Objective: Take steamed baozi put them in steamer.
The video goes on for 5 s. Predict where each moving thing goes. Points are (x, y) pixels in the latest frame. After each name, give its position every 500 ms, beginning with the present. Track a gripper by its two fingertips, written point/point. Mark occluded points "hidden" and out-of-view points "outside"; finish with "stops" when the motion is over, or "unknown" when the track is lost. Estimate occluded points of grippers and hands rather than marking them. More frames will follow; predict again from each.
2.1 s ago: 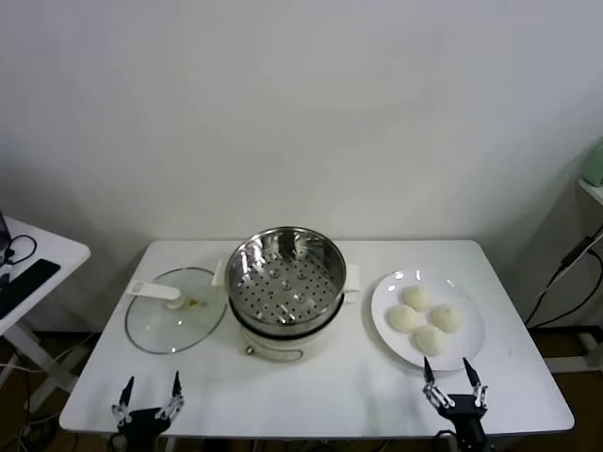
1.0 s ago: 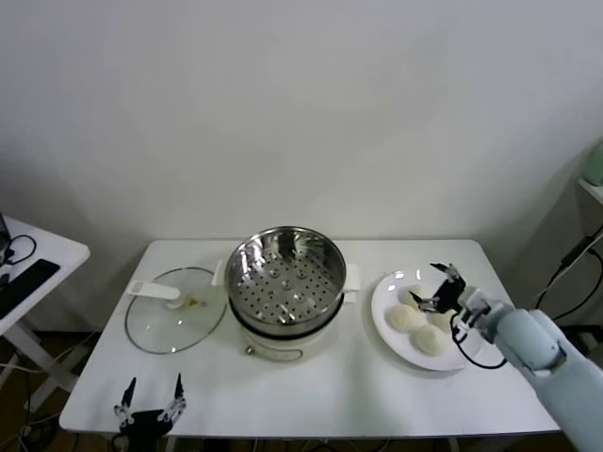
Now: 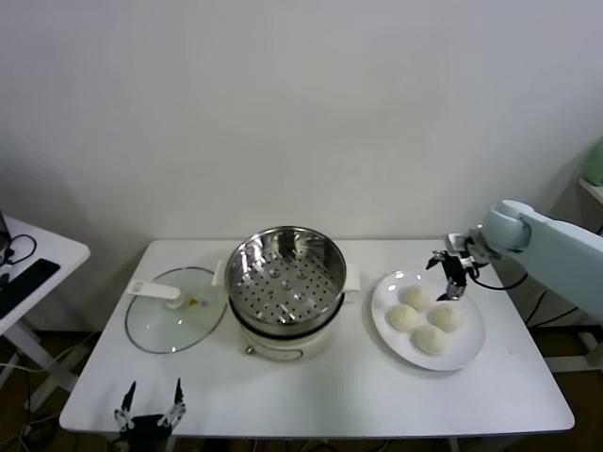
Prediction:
white baozi: (416, 298) (416, 298) (416, 298) (415, 296) (413, 282) (392, 241) (323, 223) (309, 235) (294, 247) (285, 256) (284, 258)
robot's left gripper: (129, 385)/(173, 380) (130, 389)/(173, 386) (129, 391)/(173, 389) (130, 391)/(174, 390) (127, 394)/(170, 392) (129, 395)/(172, 394) (134, 392)/(177, 392) stops
robot's right gripper: (430, 273)/(440, 304) (425, 284)/(434, 313) (416, 284)/(424, 313) (415, 288)/(421, 311) (416, 271)/(423, 290) (378, 218)/(393, 238) (303, 221)/(327, 236) (277, 241)/(302, 251) (276, 246)/(300, 256) (274, 248)/(302, 259) (288, 235)/(319, 250)

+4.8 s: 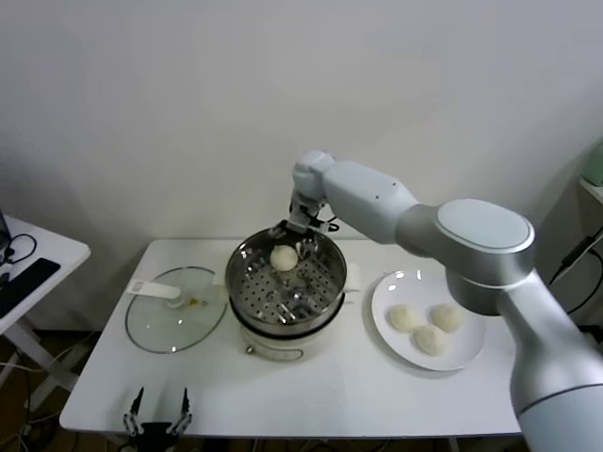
white baozi: (403, 318) (403, 318) (403, 318) (403, 318) (403, 318) (404, 318) (404, 317) (406, 308) (398, 283) (353, 249) (291, 247)
robot's right gripper: (277, 244)/(308, 257) (328, 218)/(354, 240) (394, 259)/(408, 291) (405, 292)/(411, 325) (410, 299)/(415, 331) (411, 302)/(416, 334) (406, 304)/(410, 333) (405, 303)/(409, 329) (404, 268)/(410, 295) (350, 229)/(354, 258) (284, 231)/(288, 261)

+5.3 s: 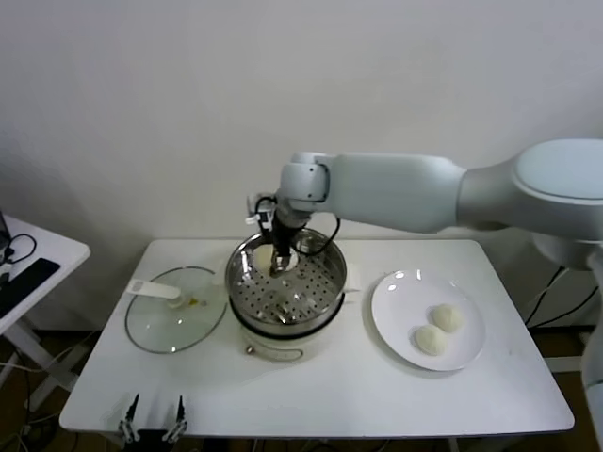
white baozi: (267, 258) (264, 275) (263, 281) stops
white baozi: (431, 340) (431, 340) (431, 340) (431, 340) (431, 340) (431, 340) (431, 340) (431, 340) (431, 339) (425, 314) (387, 268)
robot's right gripper: (268, 247)/(273, 275) (264, 264)/(269, 292) (264, 263)/(270, 294) (290, 246)/(298, 278) (381, 258)/(393, 291) (430, 296)/(443, 330) (436, 316)/(448, 349) (433, 324)/(443, 358) (429, 329)/(437, 358) (425, 307)/(437, 336) (378, 250)/(398, 277)

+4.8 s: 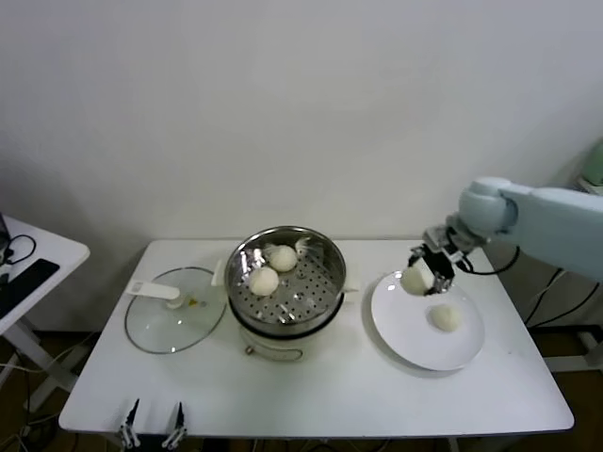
white baozi: (417, 280) (342, 251) (317, 274) (293, 296) (283, 307) stops
robot's right gripper: (407, 267)/(424, 295) (329, 242)/(357, 264) (281, 273)/(312, 287) (271, 296)/(301, 309) (272, 301)/(302, 313) (274, 290)/(310, 304) (329, 253)/(361, 276) (413, 257)/(434, 288) (448, 284)/(463, 316) (454, 302)/(467, 334) (447, 303)/(458, 335)

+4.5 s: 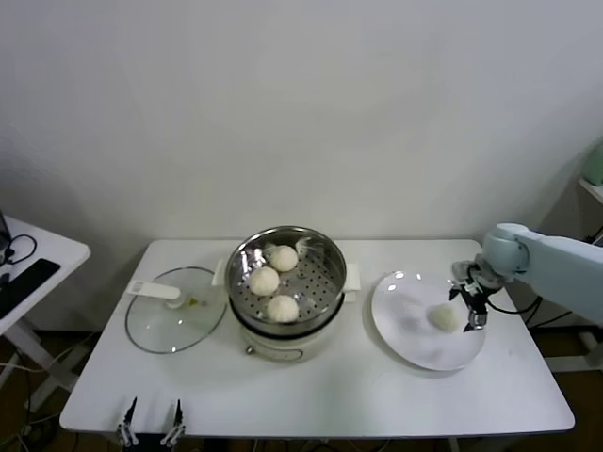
white baozi: (446, 317) (444, 312) (443, 306) (434, 294) (393, 256) (347, 234) (324, 258) (322, 275) (318, 285) stops
robot's right gripper: (454, 302)/(467, 334) (447, 303)/(458, 335) (446, 306)/(453, 331) (439, 284)/(447, 309) (408, 234)/(417, 261) (349, 220)/(359, 250) (326, 243)/(335, 272) (324, 260)/(332, 289) (321, 262)/(331, 294) (328, 251)/(338, 284) (330, 206)/(324, 241)

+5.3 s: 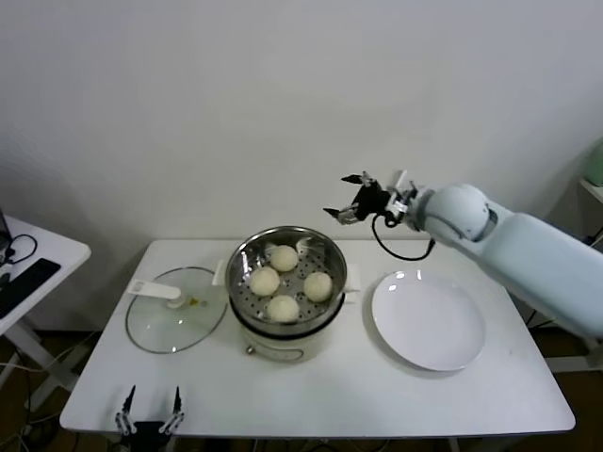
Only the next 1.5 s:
robot's left gripper: (129, 389)/(172, 389) (133, 384)/(175, 383) (130, 382)/(173, 380) (131, 378)/(174, 377)
robot's right gripper: (341, 185)/(323, 216) (376, 198)/(344, 220) (425, 265)/(388, 273) (444, 337)/(405, 340)

